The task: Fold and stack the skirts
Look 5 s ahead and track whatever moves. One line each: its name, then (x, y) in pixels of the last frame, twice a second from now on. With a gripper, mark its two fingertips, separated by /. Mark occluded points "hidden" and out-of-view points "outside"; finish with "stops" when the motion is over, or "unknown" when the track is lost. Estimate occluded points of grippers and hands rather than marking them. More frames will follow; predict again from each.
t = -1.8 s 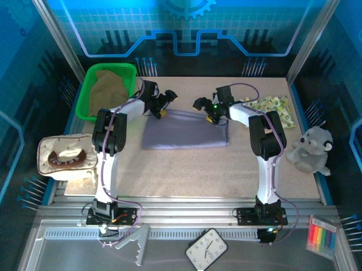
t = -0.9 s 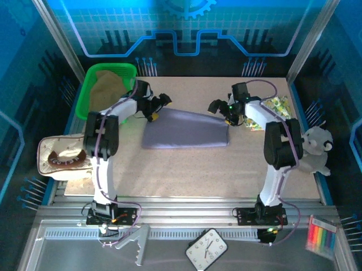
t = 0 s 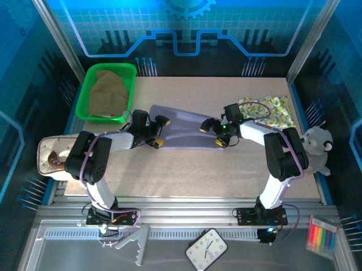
lavender skirt: (183, 129) (183, 130) (185, 131) (187, 131) (187, 131) (187, 131) (186, 131) (182, 131) (178, 129) (172, 131) (168, 132)
robot's left gripper: (162, 141)/(168, 124) (147, 145)/(155, 129) (136, 138)/(148, 124) (135, 143)/(148, 130) (159, 133)/(171, 125) (189, 142)/(189, 142) (190, 147)/(191, 147) (180, 136)/(185, 133) (153, 144)/(153, 144) (151, 145)/(153, 143) (150, 146)/(150, 145)
robot's right gripper: (202, 130)/(215, 141) (204, 130)/(217, 141) (218, 121)/(231, 133) (225, 146)/(234, 161) (220, 142)/(227, 156) (219, 142)/(224, 151) (221, 140)/(222, 142) (206, 126)/(206, 126) (198, 124)/(199, 124) (165, 143)/(166, 143) (163, 141)/(163, 140)

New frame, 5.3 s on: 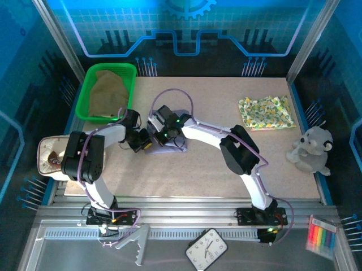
lavender skirt: (168, 132) (165, 134) (165, 134) (165, 134) (165, 134) (171, 136) (177, 138) (178, 138) (178, 138) (176, 134) (176, 134)
robot's left gripper: (149, 145)/(150, 145) (141, 141)/(142, 139) (144, 148)/(144, 147) (140, 145)/(142, 143) (149, 137)/(151, 135) (160, 136)/(163, 134) (159, 130)/(167, 126) (147, 133)/(162, 122) (147, 132)/(162, 122) (146, 136)/(160, 128) (153, 137)/(156, 135)
robot's right gripper: (158, 139)/(158, 139) (157, 145)/(158, 144) (155, 140)/(156, 140) (153, 144)/(159, 140) (174, 117)/(174, 117) (186, 139)/(188, 139) (188, 129)/(196, 131) (188, 129)/(197, 127) (188, 124)/(188, 124) (182, 122)/(182, 122) (180, 120)/(180, 120)

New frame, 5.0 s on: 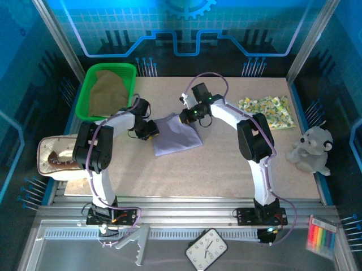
robot's left gripper: (152, 137)/(156, 135) (155, 135)/(155, 135) (153, 136)/(156, 134) (152, 124)/(155, 121) (159, 126)/(161, 122) (164, 124)/(168, 120) (161, 122)/(174, 111) (159, 144)/(170, 129) (156, 144)/(167, 129) (170, 139)/(181, 125) (168, 144)/(179, 131)
robot's right gripper: (180, 120)/(180, 120) (179, 115)/(179, 114) (179, 116)/(182, 116) (187, 115)/(187, 115) (184, 126)/(185, 126) (191, 141)/(192, 141) (190, 131)/(204, 139) (181, 122)/(196, 130) (186, 123)/(202, 128) (198, 123)/(214, 129) (194, 129)/(208, 135)

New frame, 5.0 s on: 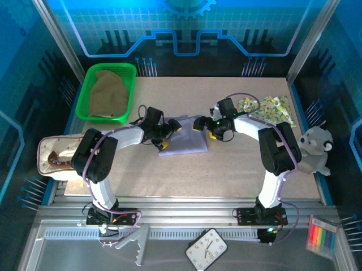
lavender skirt: (182, 135) (182, 135) (182, 135) (182, 135) (185, 134) (199, 129) (219, 123) (234, 109) (242, 100) (249, 98) (256, 103)
robot's left gripper: (168, 144)/(179, 131) (168, 144)/(179, 130) (168, 144)/(178, 130) (168, 144)/(178, 130) (166, 143)/(176, 129) (152, 139)/(161, 123) (142, 138)/(154, 124) (140, 137)/(152, 122) (141, 135)/(154, 121) (144, 136)/(156, 122) (142, 141)/(155, 126)
robot's right gripper: (194, 129)/(208, 135) (194, 133)/(205, 139) (192, 133)/(196, 136) (194, 136)/(195, 136) (194, 135)/(195, 135) (212, 126)/(212, 126) (230, 115)/(230, 115) (241, 100)/(242, 99) (242, 92)/(243, 92) (260, 94)/(261, 94) (276, 106)/(277, 106)

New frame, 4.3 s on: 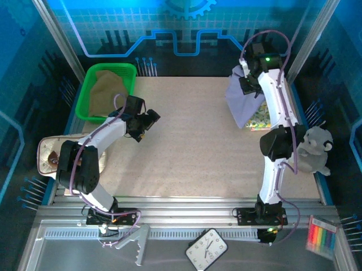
lavender skirt: (247, 95) (253, 101) (260, 106) (267, 112) (267, 111) (266, 111) (266, 112) stops
robot's left gripper: (144, 135)/(157, 121) (143, 139)/(156, 125) (141, 142)/(154, 127) (141, 142)/(155, 128) (141, 142)/(155, 127) (143, 140)/(156, 126) (143, 140)/(156, 126) (143, 140)/(156, 126) (143, 141)/(156, 126) (143, 141)/(156, 127) (133, 115)/(149, 102)
robot's right gripper: (250, 90)/(251, 90) (275, 104)/(276, 103) (275, 106)/(275, 106) (278, 113)/(278, 114) (280, 102)/(299, 102) (250, 109)/(268, 108) (248, 125)/(264, 122) (260, 117)/(275, 117) (257, 112)/(265, 113) (254, 122)/(255, 122) (248, 107)/(263, 109)

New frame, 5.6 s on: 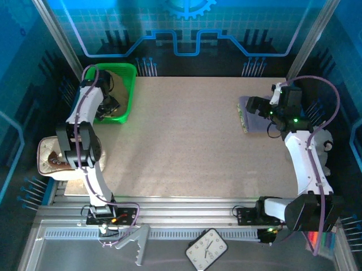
olive khaki skirt: (108, 95) (109, 95) (108, 92) (115, 85) (127, 85) (141, 91) (156, 97) (161, 100) (160, 100) (162, 105) (166, 116)
robot's left gripper: (103, 119)/(114, 111) (110, 120)/(113, 117) (107, 102)/(107, 101) (90, 20)/(91, 20) (150, 46)/(151, 45) (162, 65)/(163, 65) (162, 65)/(163, 65) (162, 68)/(162, 68) (156, 67)/(157, 66) (122, 65)/(123, 65) (142, 65)/(142, 65)
robot's right gripper: (251, 103)/(271, 108) (251, 102)/(270, 109) (250, 102)/(269, 109) (248, 96)/(265, 103) (223, 105)/(238, 104) (195, 142)/(206, 125) (175, 138)/(186, 121) (175, 121)/(184, 111) (177, 114)/(178, 113) (199, 83)/(200, 82) (203, 107)/(203, 106)

